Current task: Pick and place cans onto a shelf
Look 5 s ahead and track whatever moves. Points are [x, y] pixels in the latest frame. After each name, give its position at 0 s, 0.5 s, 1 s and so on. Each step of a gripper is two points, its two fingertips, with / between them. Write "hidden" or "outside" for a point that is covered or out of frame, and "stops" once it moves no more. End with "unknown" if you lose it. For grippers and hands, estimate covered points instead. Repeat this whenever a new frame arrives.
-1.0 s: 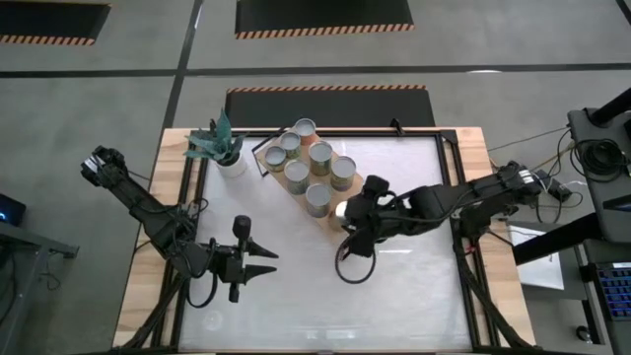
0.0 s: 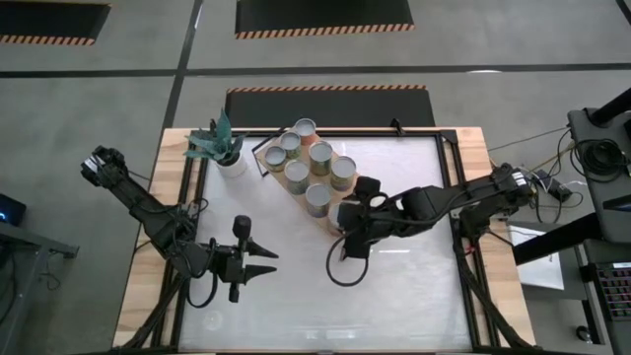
robot's left gripper: [278, 257]/[276, 267] [277, 258]/[276, 267] [273, 263]/[271, 272] [262, 253]/[261, 261] [245, 235]/[245, 235] [238, 226]/[238, 226] [240, 221]/[240, 221] stops
robot's right gripper: [338, 226]/[343, 200] [348, 238]/[351, 211] [349, 273]/[346, 247] [377, 262]/[373, 235] [400, 246]/[397, 219] [408, 230]/[408, 206] [401, 215]/[405, 193] stops

